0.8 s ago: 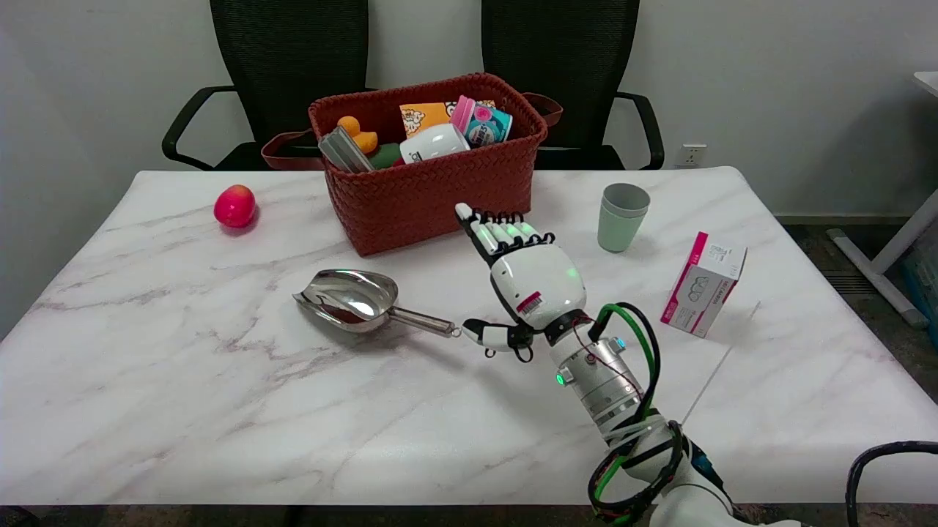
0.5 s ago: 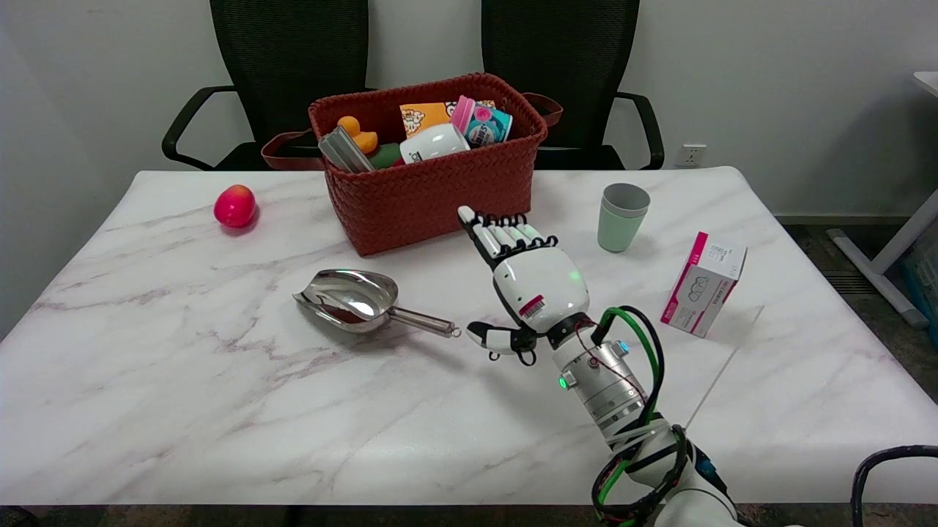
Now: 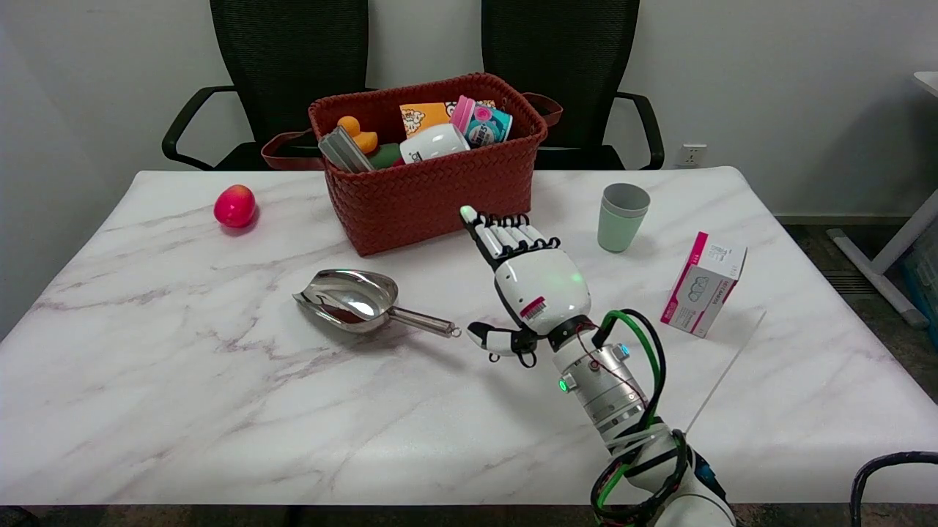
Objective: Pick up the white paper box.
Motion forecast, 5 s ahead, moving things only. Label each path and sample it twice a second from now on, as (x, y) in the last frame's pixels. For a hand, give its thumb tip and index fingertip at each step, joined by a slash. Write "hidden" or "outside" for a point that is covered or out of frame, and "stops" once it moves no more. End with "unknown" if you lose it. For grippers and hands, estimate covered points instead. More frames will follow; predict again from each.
white five-fingered robot hand: (469, 326)/(466, 209) (487, 305)/(497, 192) (521, 276)/(572, 179) (556, 248)/(647, 166) (590, 222)/(711, 158) (620, 208)/(733, 173) (632, 204)/(761, 180) (670, 201)/(790, 193) (687, 210)/(810, 211) (717, 240)/(811, 220) (705, 233)/(799, 227)

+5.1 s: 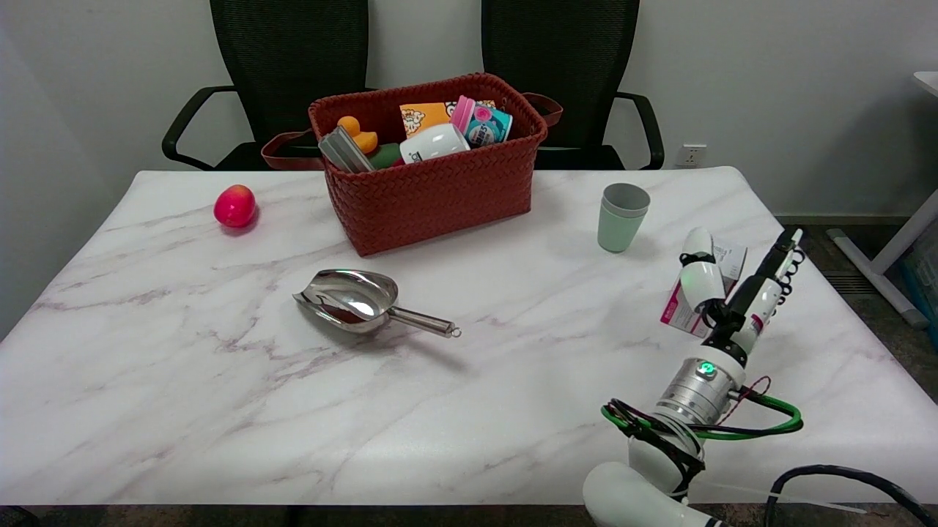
white five-fingered robot hand: (701, 230)/(796, 228) (673, 230)/(783, 233) (666, 236)/(777, 237) (664, 240)/(773, 241) (664, 243)/(770, 245) (665, 246)/(764, 251) (664, 252)/(756, 260) (662, 258)/(748, 266) (663, 261)/(751, 268) (665, 264)/(757, 269) (666, 259)/(741, 266)

